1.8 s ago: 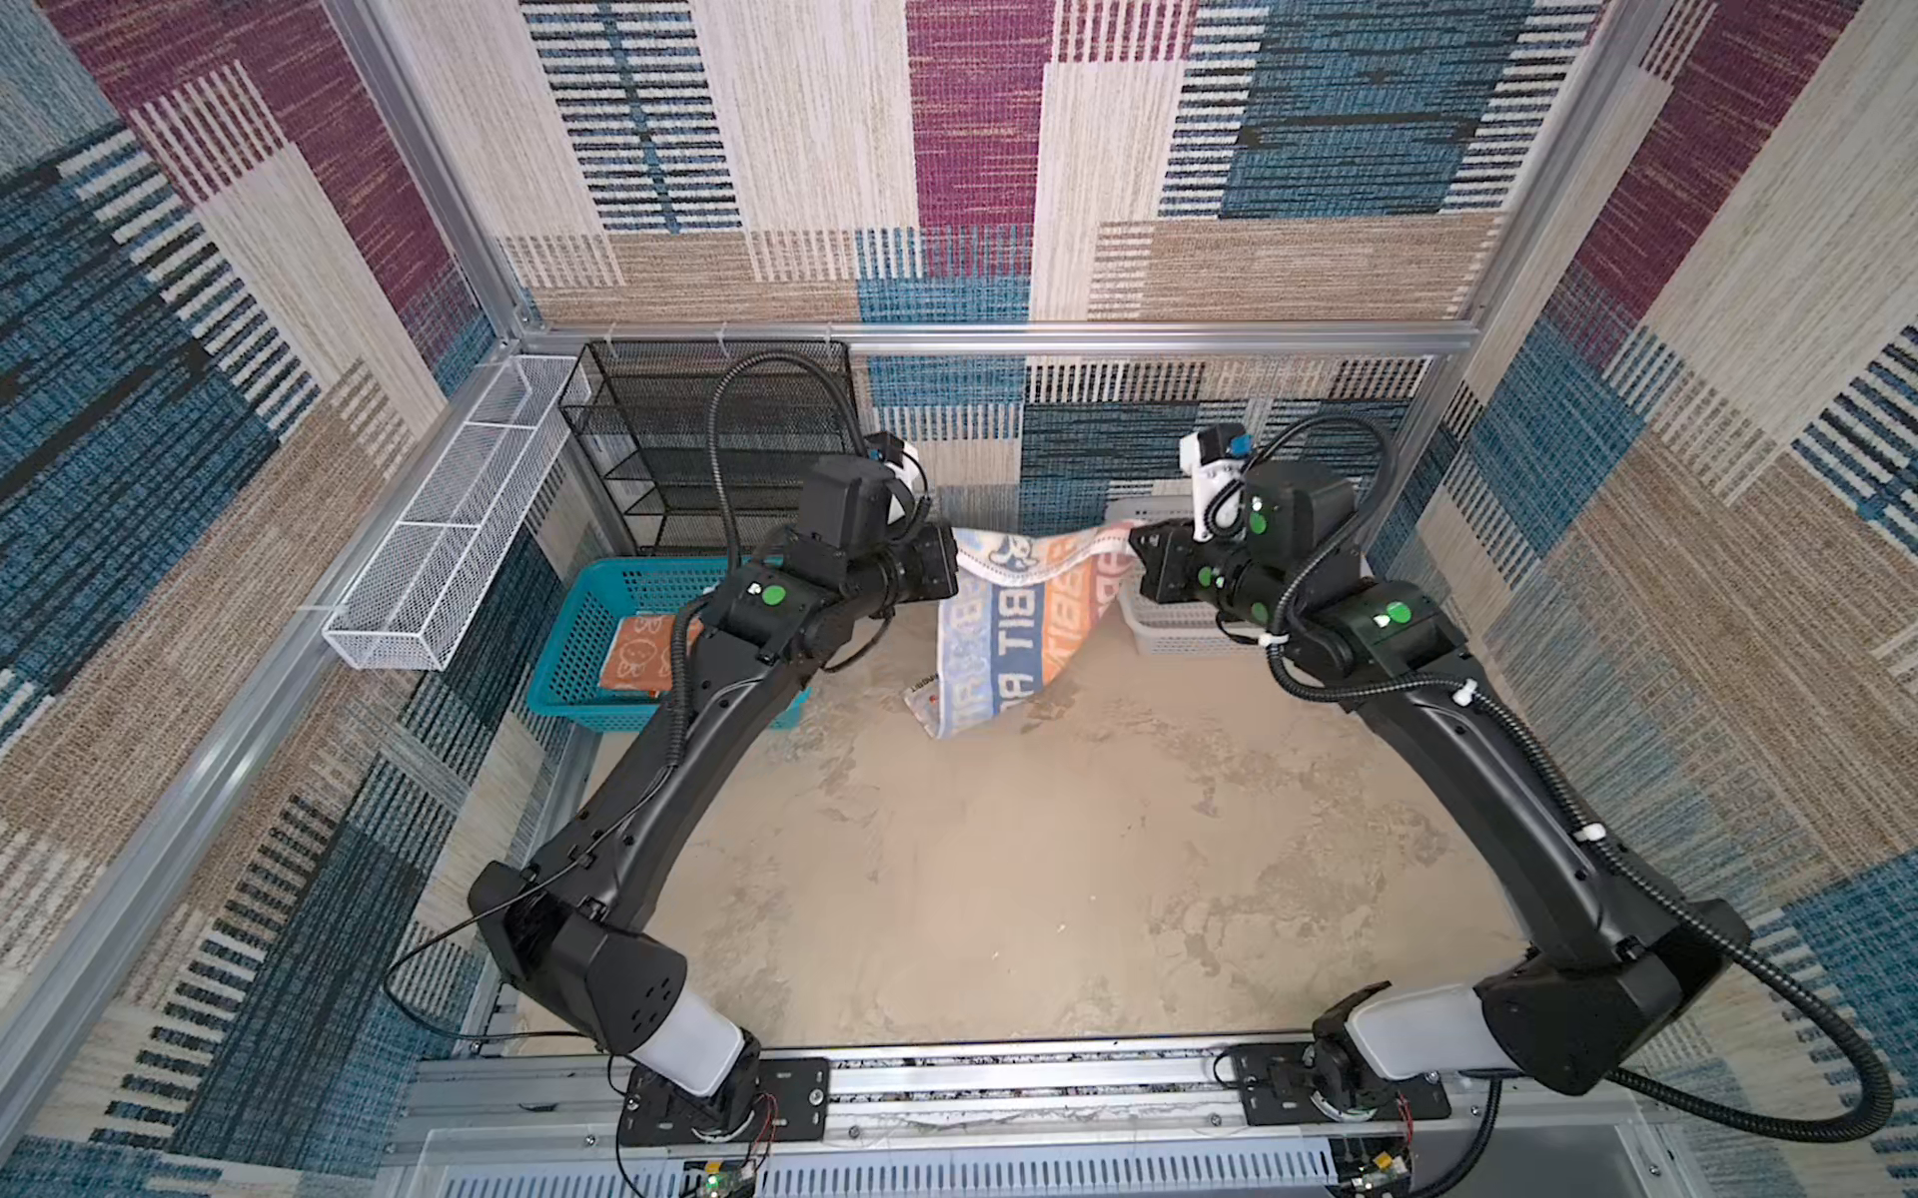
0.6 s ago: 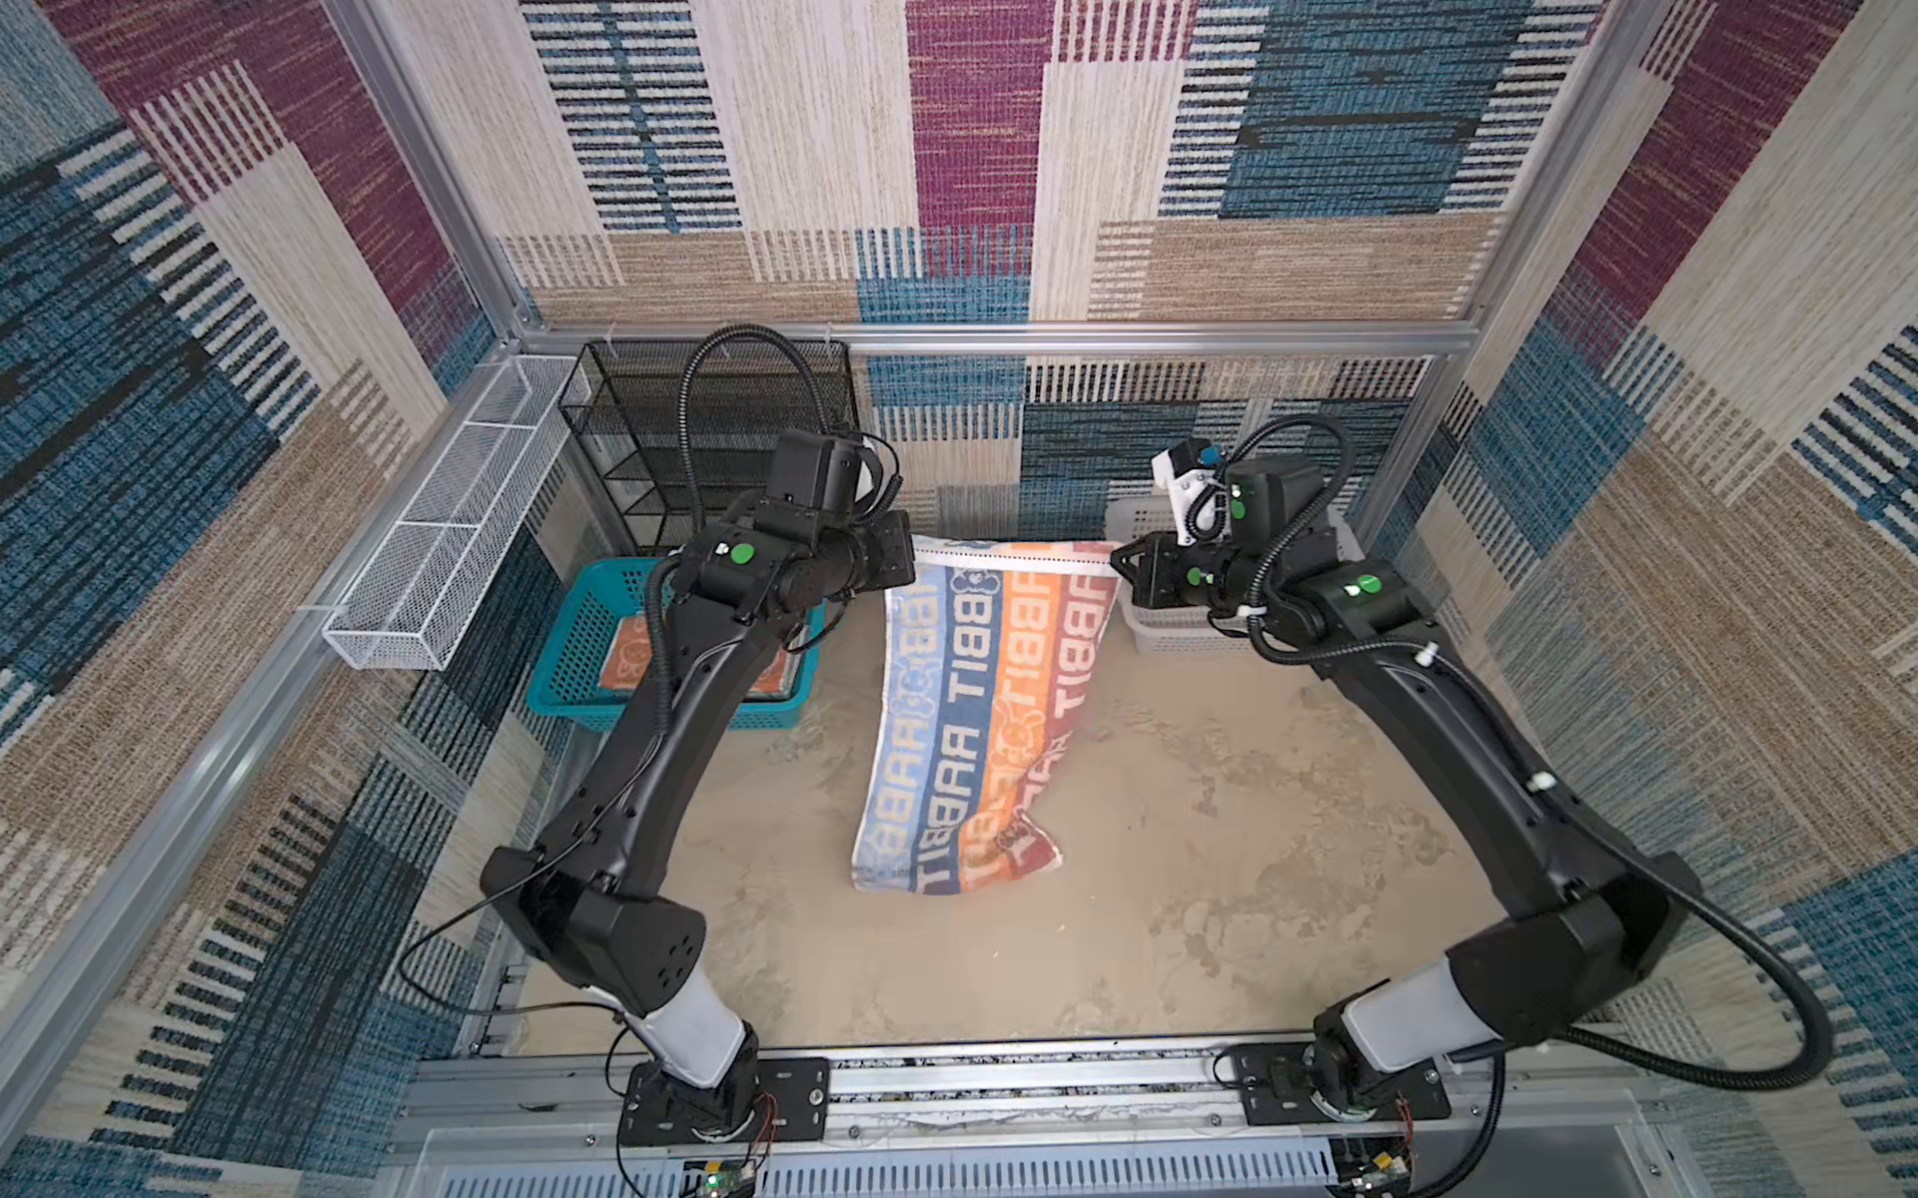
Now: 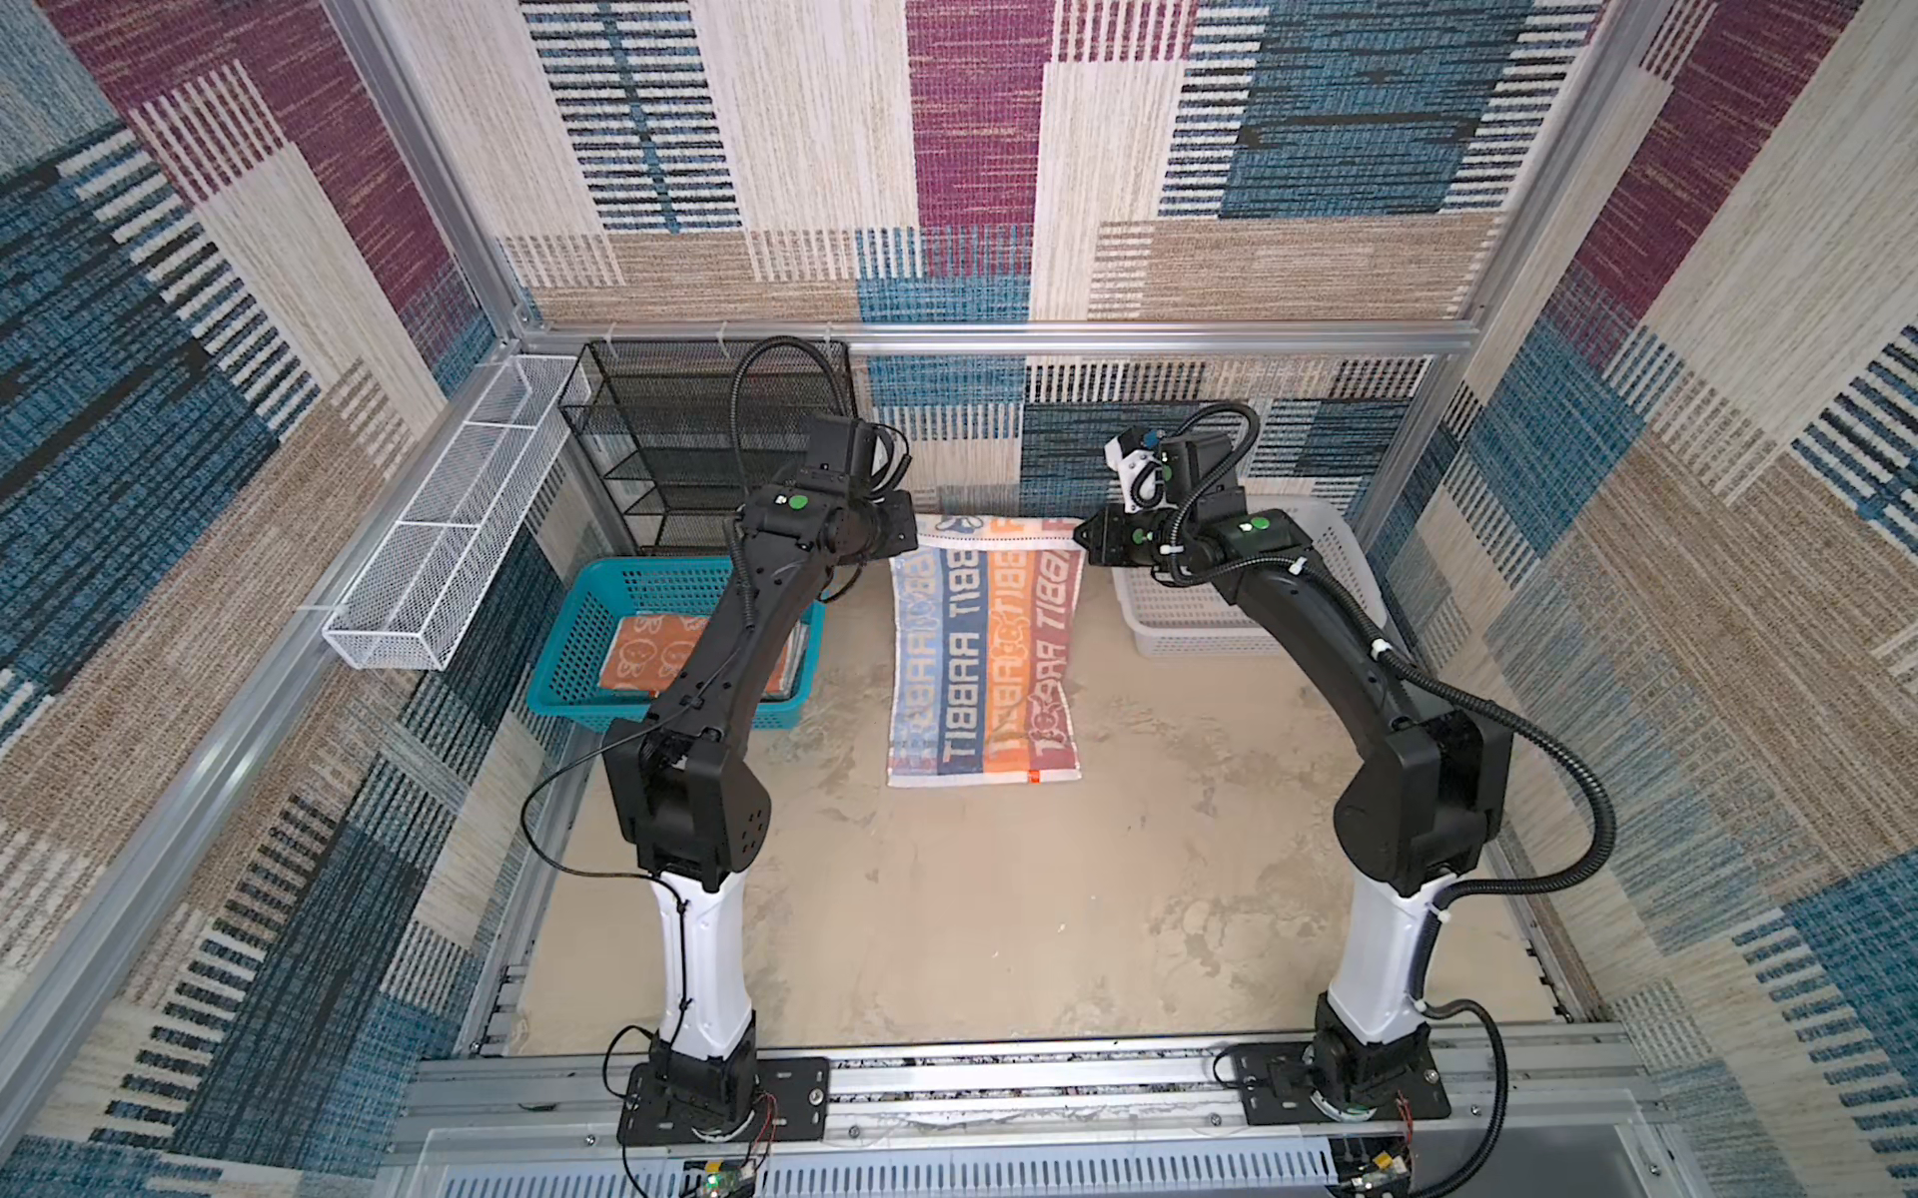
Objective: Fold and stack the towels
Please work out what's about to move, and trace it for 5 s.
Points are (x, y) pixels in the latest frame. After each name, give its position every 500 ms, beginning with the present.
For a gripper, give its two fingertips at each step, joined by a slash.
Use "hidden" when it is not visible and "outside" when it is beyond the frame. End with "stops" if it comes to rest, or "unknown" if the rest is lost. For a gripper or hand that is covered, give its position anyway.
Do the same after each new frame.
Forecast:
striped RABBIT print towel: (986, 653) (995, 608) (997, 700) (998, 732) (997, 741) (995, 764) (1000, 762) (998, 738) stops
robot's left gripper: (896, 530)/(899, 529) (876, 495)/(878, 494) (866, 586)/(869, 585) (889, 555)/(892, 554) (914, 599)/(917, 598) (905, 715)/(907, 714) (915, 773)/(918, 773) (914, 684)/(917, 683) (906, 709)/(909, 709) (904, 815)/(907, 815) (906, 806)/(909, 806)
robot's right gripper: (1075, 533)/(1078, 534) (1124, 520)/(1128, 519) (1162, 595)/(1165, 594) (1111, 563)/(1114, 563) (1069, 609)/(1071, 609) (1078, 731)/(1080, 731) (1073, 779)/(1076, 779) (1072, 691)/(1074, 691) (1091, 710)/(1093, 710) (1084, 811)/(1087, 811) (1079, 798)/(1082, 798)

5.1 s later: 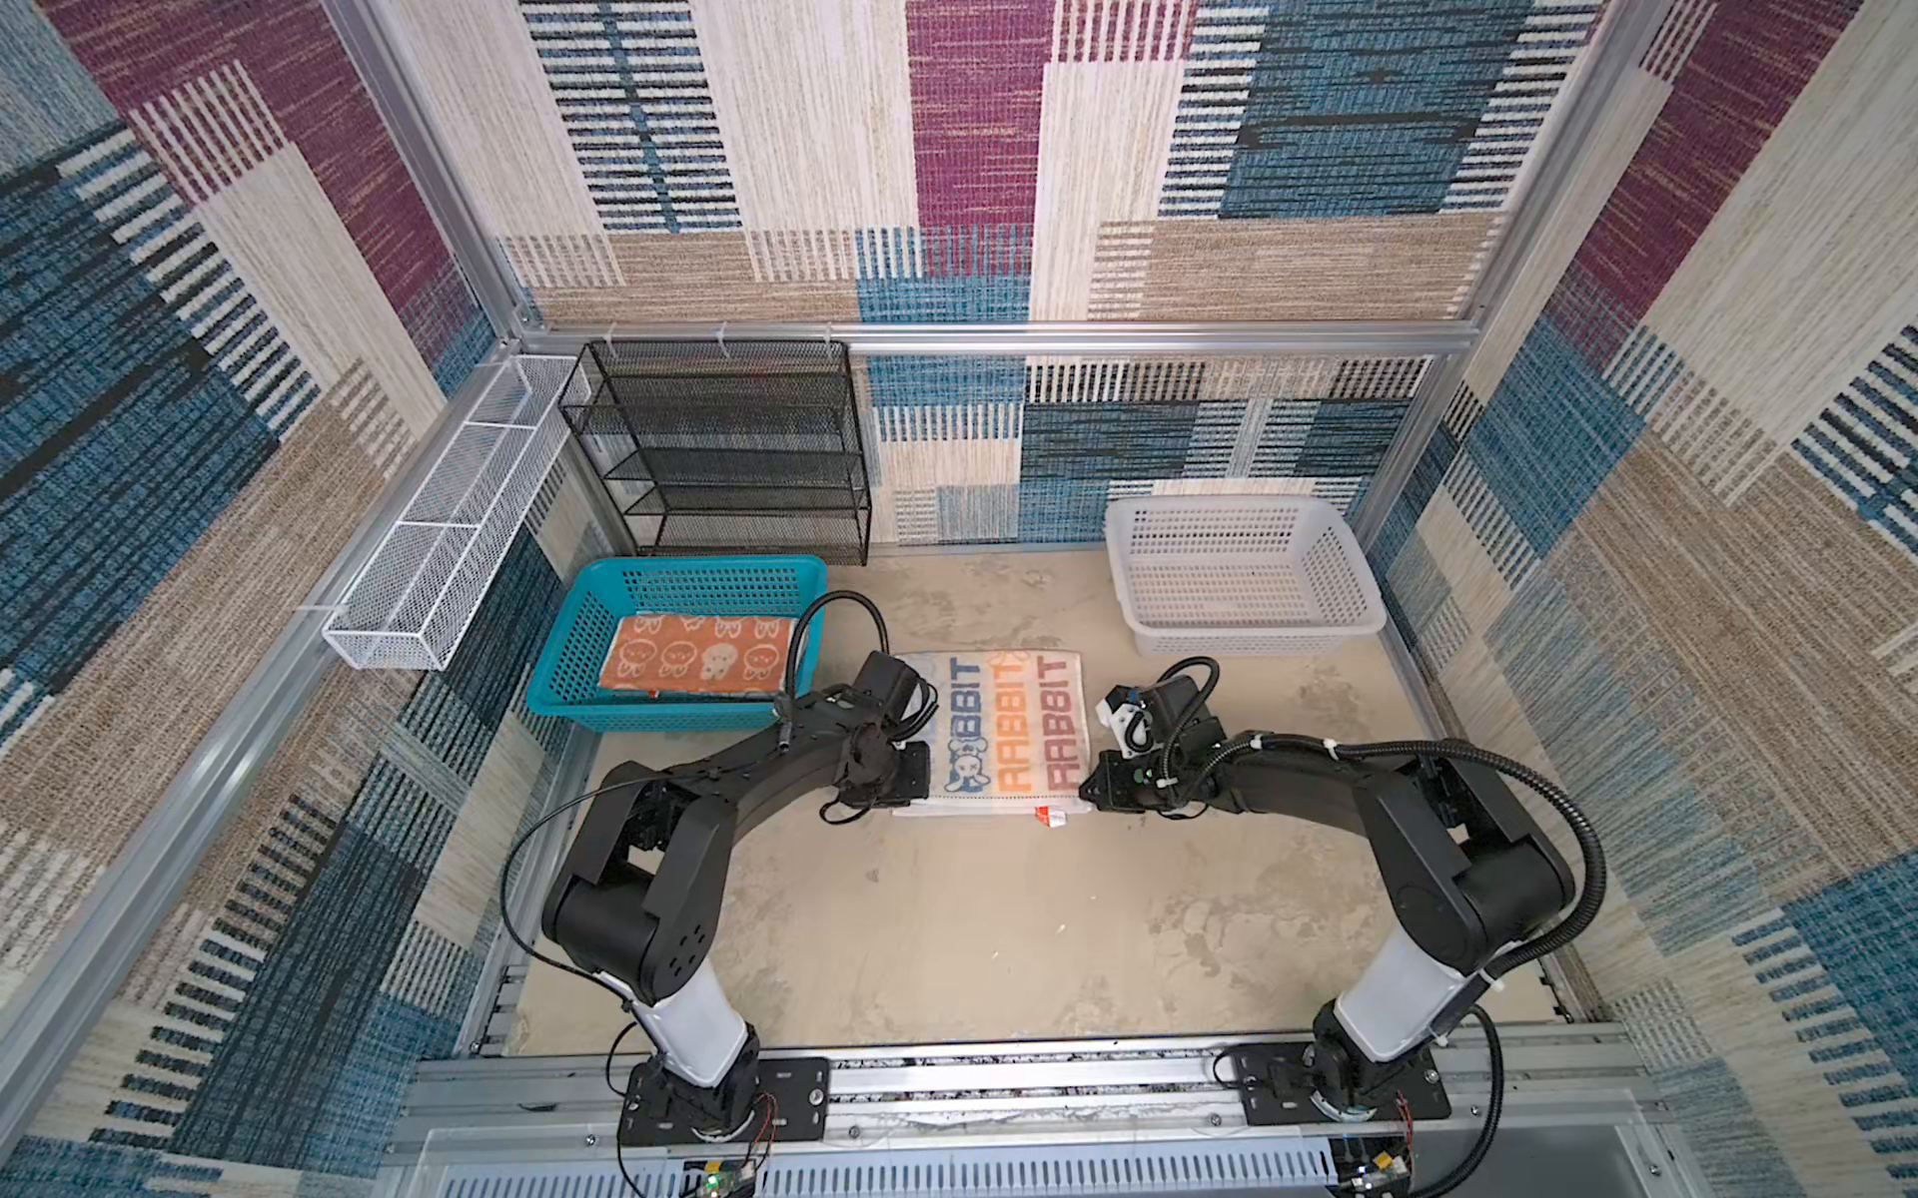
robot's left gripper: (909, 794)/(912, 794) (902, 795)/(905, 795) (901, 815)/(903, 815) (902, 802)/(905, 802) (899, 815)/(902, 814) (895, 806)/(898, 806) (894, 812)/(898, 812) (892, 815)/(914, 814) (870, 803)/(942, 797) stops

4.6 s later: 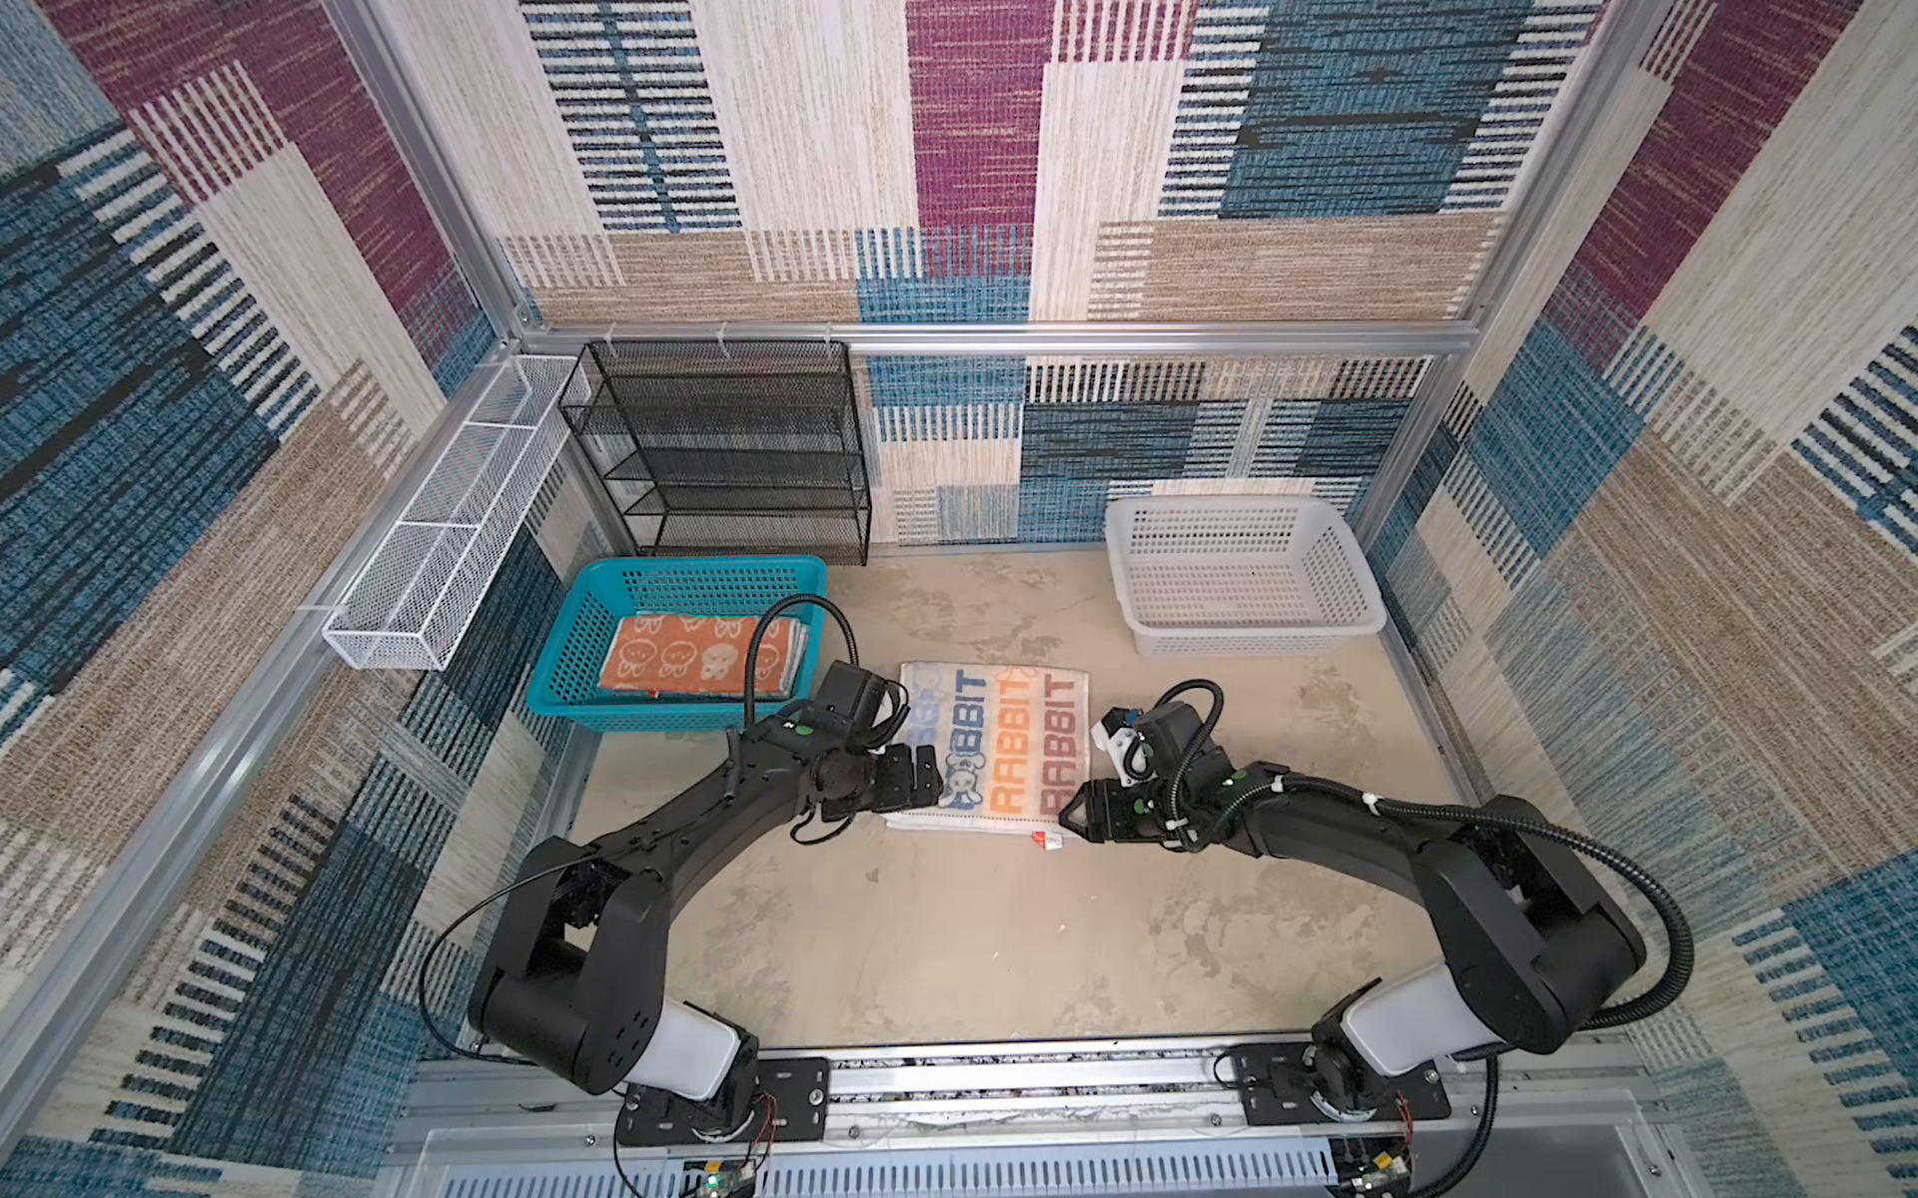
robot's left gripper: (871, 800)/(941, 788) (874, 807)/(943, 794) (873, 810)/(942, 797) (873, 812)/(942, 800) (875, 814)/(943, 802) (875, 815)/(944, 803) (876, 817)/(944, 804) (885, 814)/(951, 796) (902, 823)/(964, 800) stops

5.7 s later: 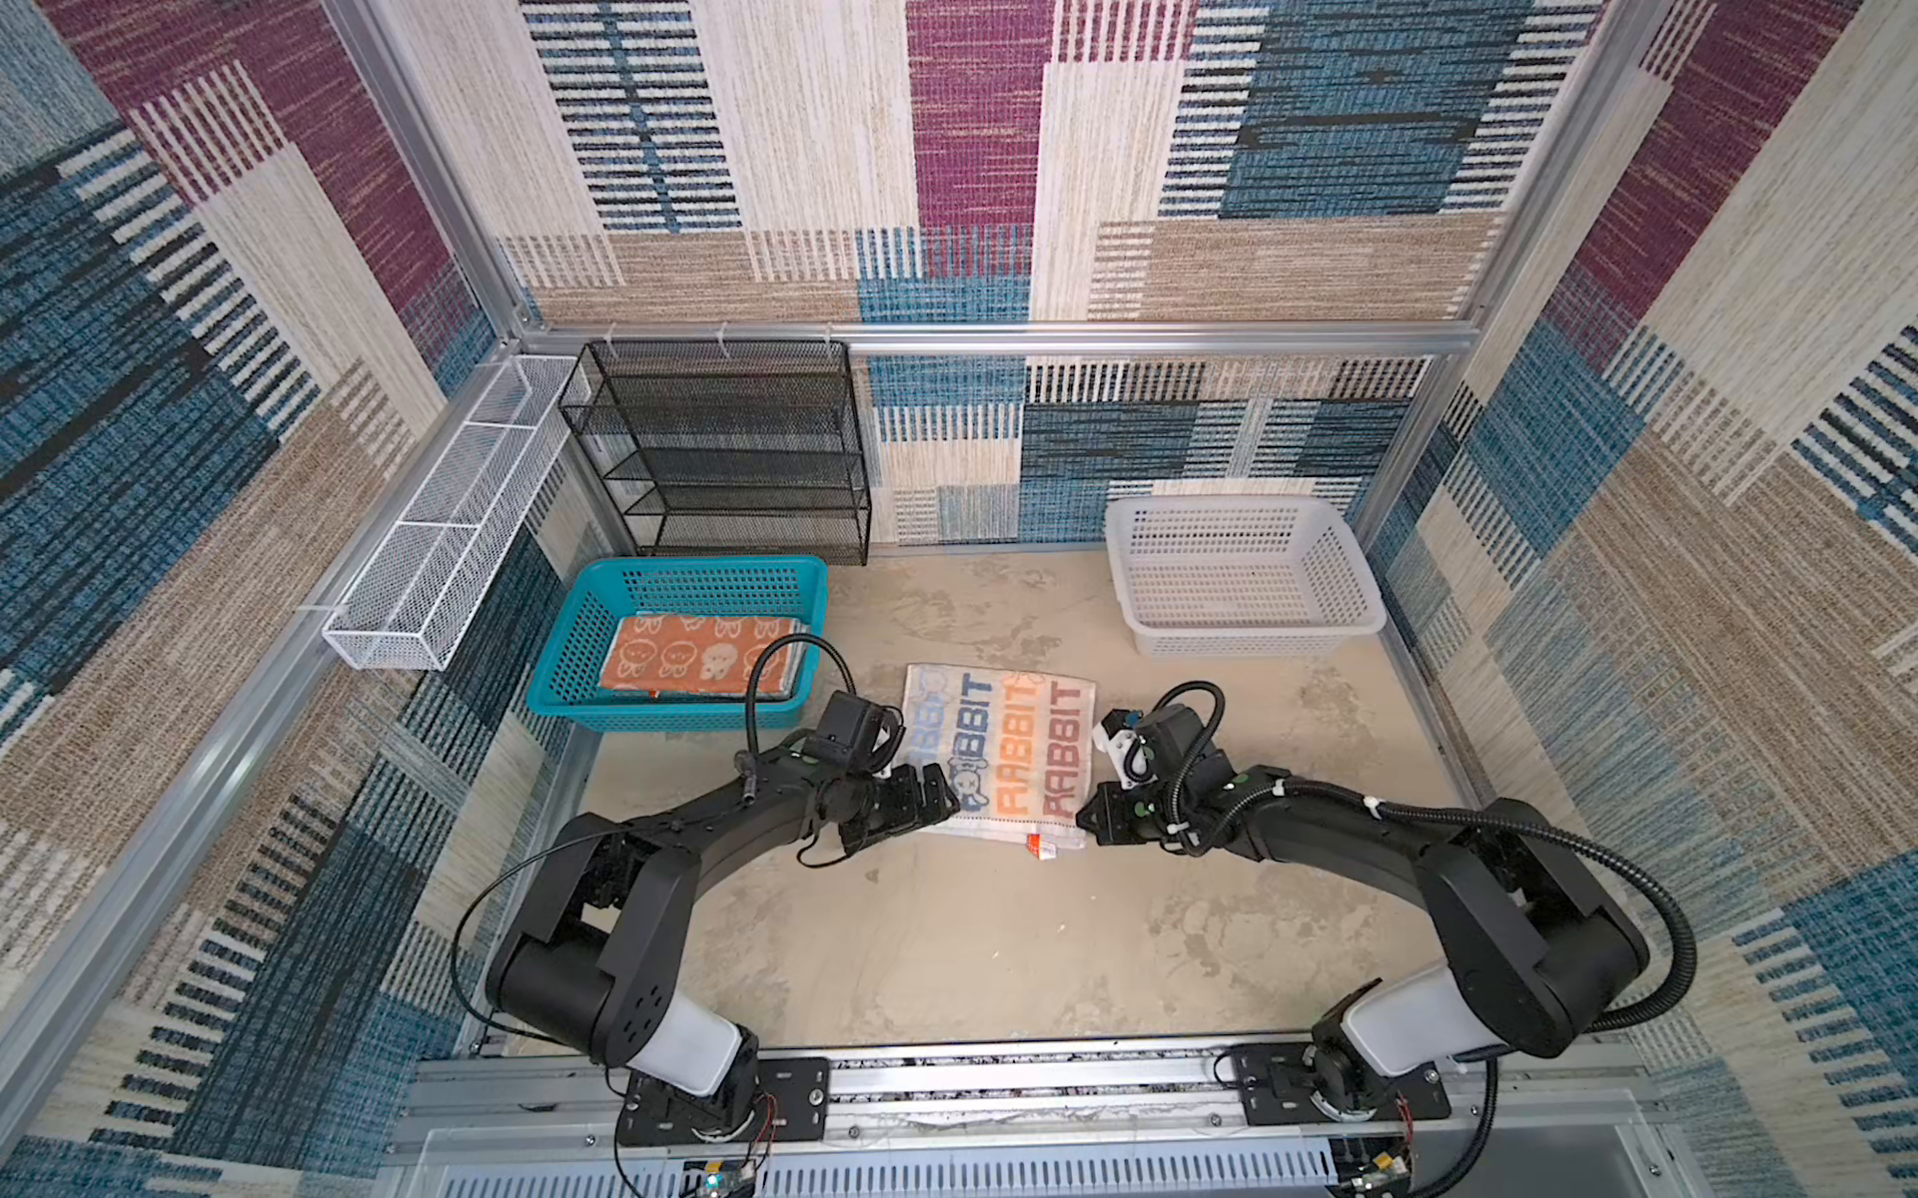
striped RABBIT print towel: (995, 755) (992, 758) (989, 761) (997, 752) (1005, 743) (1013, 734) (1017, 750) (1021, 766) (1025, 782) stops
robot's left gripper: (893, 829)/(956, 807) (890, 815)/(946, 797) (905, 785)/(961, 766) (917, 808)/(972, 786) (897, 820)/(957, 800) (939, 695)/(996, 672) (953, 737)/(1009, 714) (941, 785)/(999, 766) (929, 720)/(997, 707) (917, 701)/(982, 688) (914, 701)/(977, 690)
robot's right gripper: (1076, 821)/(1080, 821) (1064, 834)/(1083, 834) (1051, 739)/(1108, 742) (1018, 704)/(1065, 713) (1025, 688)/(1069, 694) (1039, 726)/(1085, 730) (1033, 792)/(1079, 794) (1045, 824)/(1092, 820) (1071, 733)/(1128, 734) (1086, 698)/(1136, 702) (1095, 686)/(1123, 686)

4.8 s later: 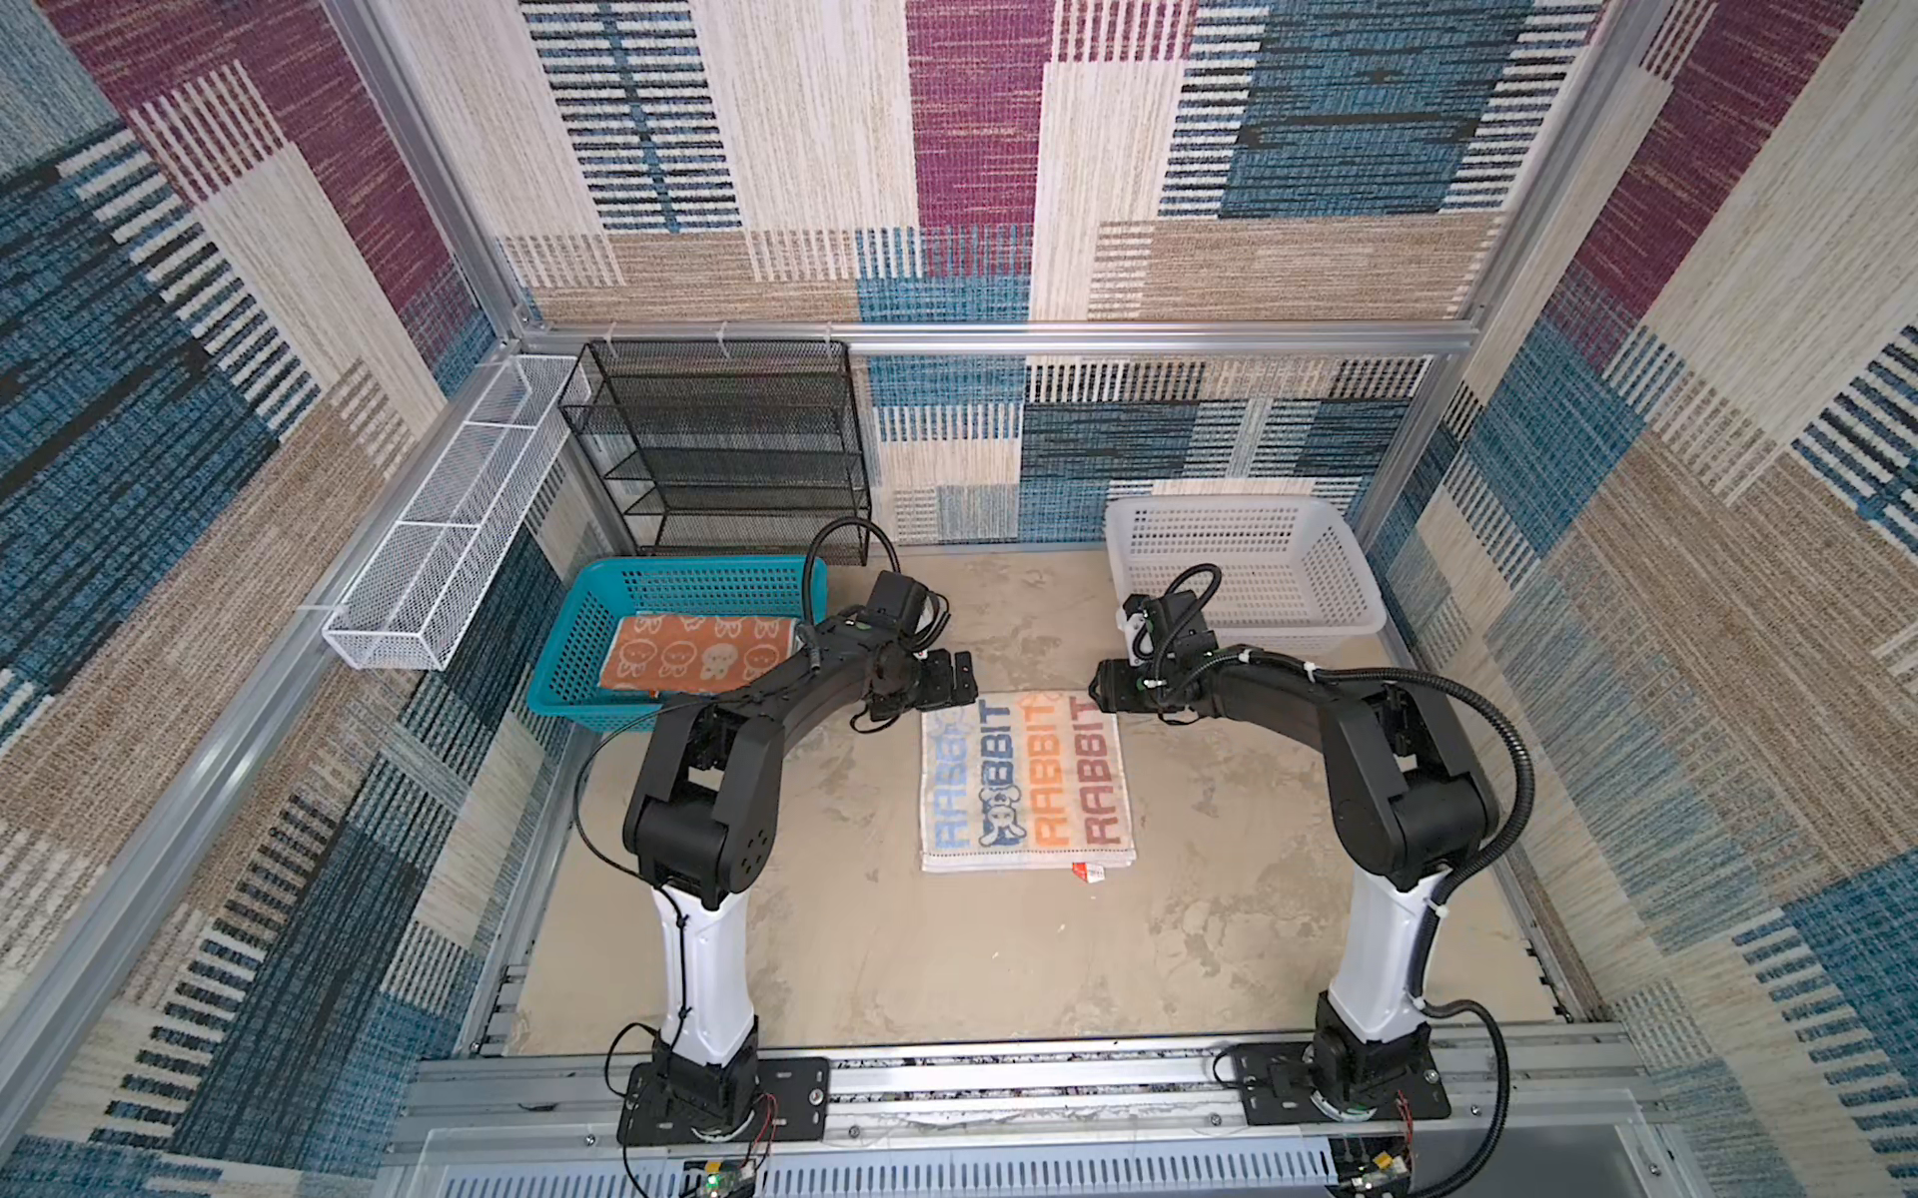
striped RABBIT print towel: (1025, 782) (1025, 782) (1025, 782) (1025, 782) (1019, 785) (995, 833) stops
robot's left gripper: (913, 705)/(977, 693) (914, 696)/(977, 684) (948, 701)/(1008, 686) (942, 717)/(1002, 702) (929, 727)/(989, 713) (908, 766)/(971, 753) (908, 769)/(972, 757) (908, 770)/(972, 758) (909, 770)/(972, 759) (908, 771)/(972, 760) (932, 778)/(996, 772)
robot's right gripper: (1091, 691)/(1128, 691) (1099, 692)/(1127, 692) (1098, 681)/(1134, 681) (1082, 707)/(1106, 707) (1074, 713)/(1098, 712) (1073, 758)/(1101, 756) (1080, 745)/(1112, 743) (1081, 743)/(1111, 741) (1078, 751)/(1104, 748) (1079, 747)/(1093, 745) (1084, 740)/(1087, 739)

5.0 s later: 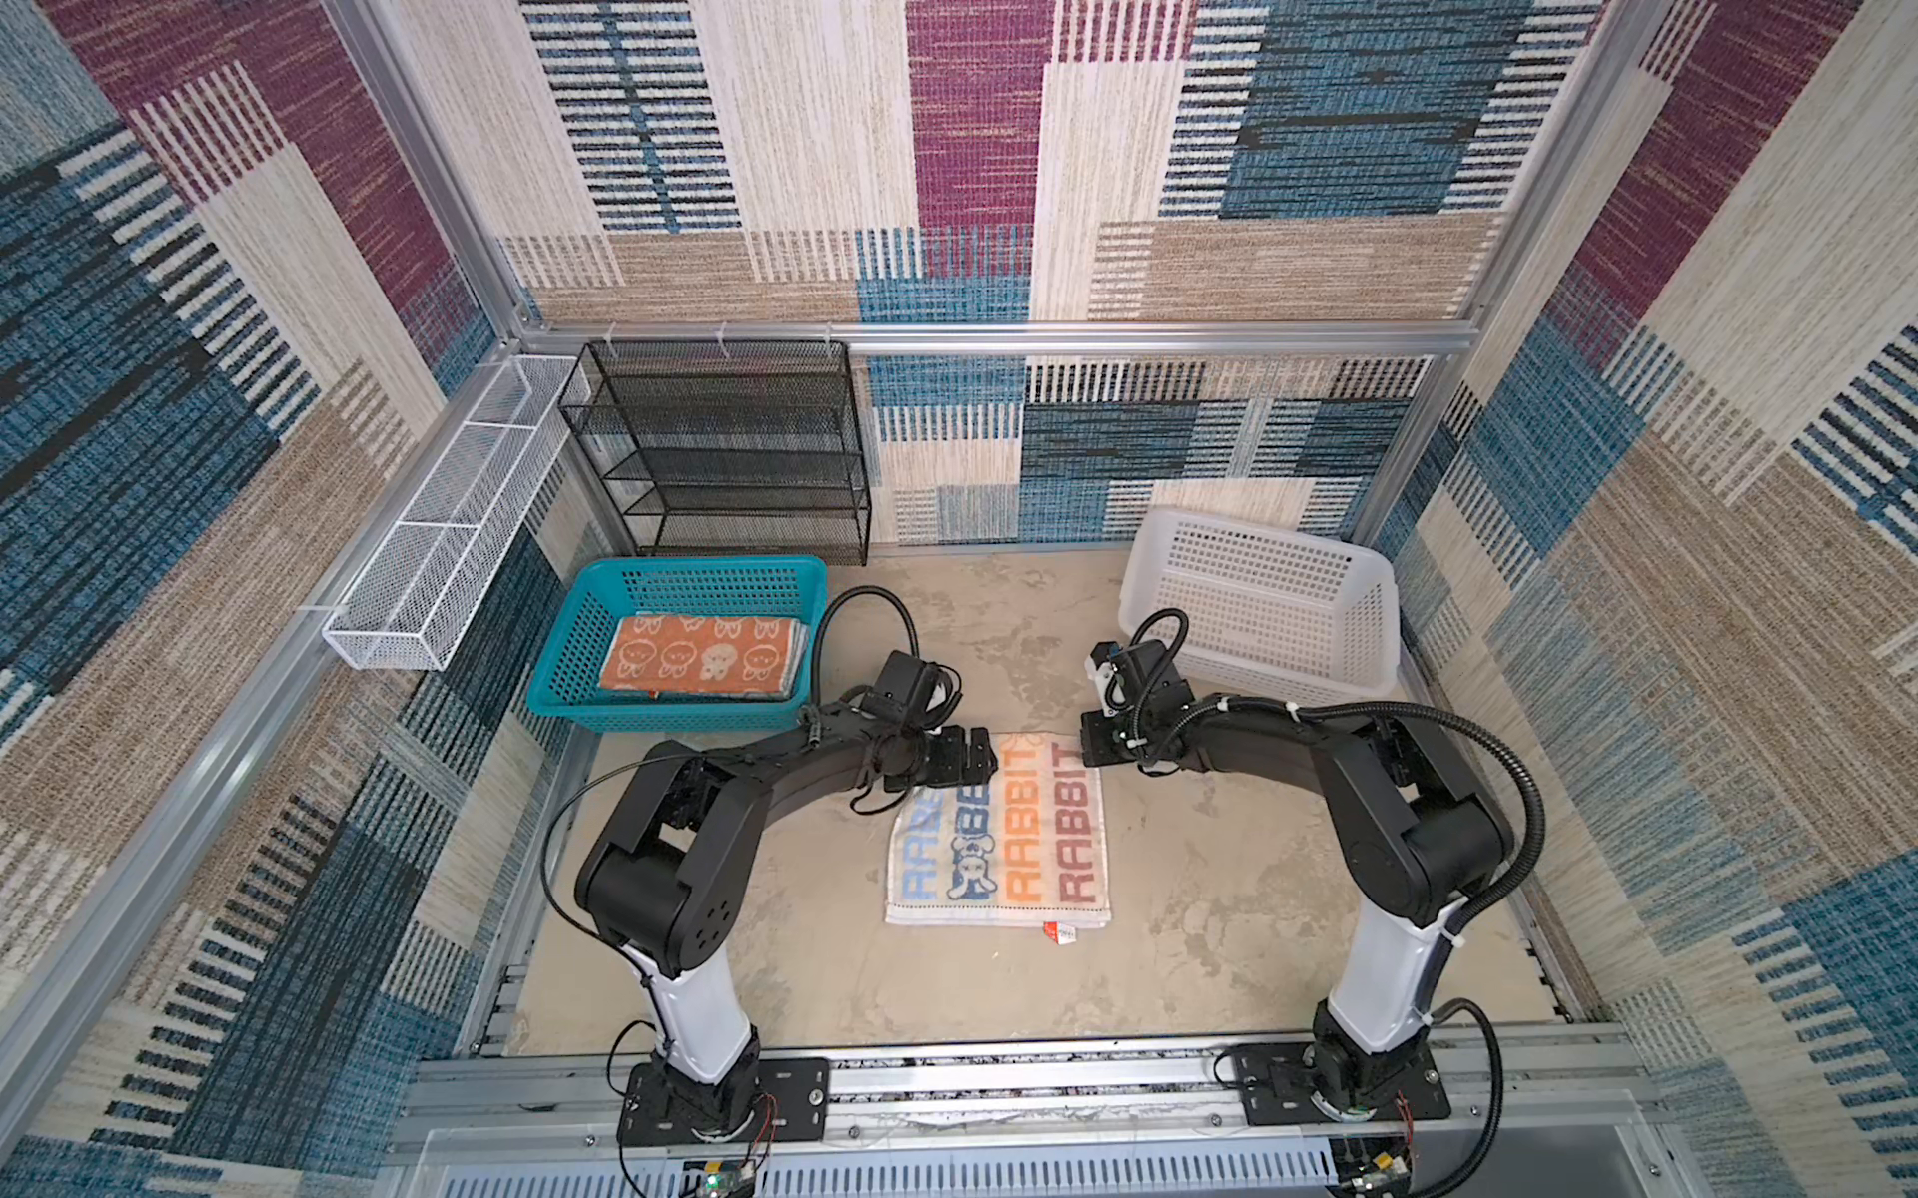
robot's left gripper: (932, 778)/(996, 772) (883, 755)/(953, 749) (871, 764)/(927, 760) (892, 754)/(921, 753) (898, 763)/(918, 762) (908, 760)/(911, 760) (911, 756)/(912, 756) (909, 736)/(911, 736) (904, 730)/(906, 730) (902, 779)/(904, 779) (922, 743)/(924, 743)
robot's right gripper: (1084, 740)/(1087, 739) (1088, 733)/(1089, 732) (1088, 733)/(1090, 733) (1088, 733)/(1090, 733) (1088, 733)/(1090, 733) (1088, 733)/(1090, 733) (1092, 732)/(1094, 732) (1091, 710)/(1093, 710) (1101, 727)/(1103, 727) (1108, 770)/(1110, 770) (1101, 746)/(1103, 746)

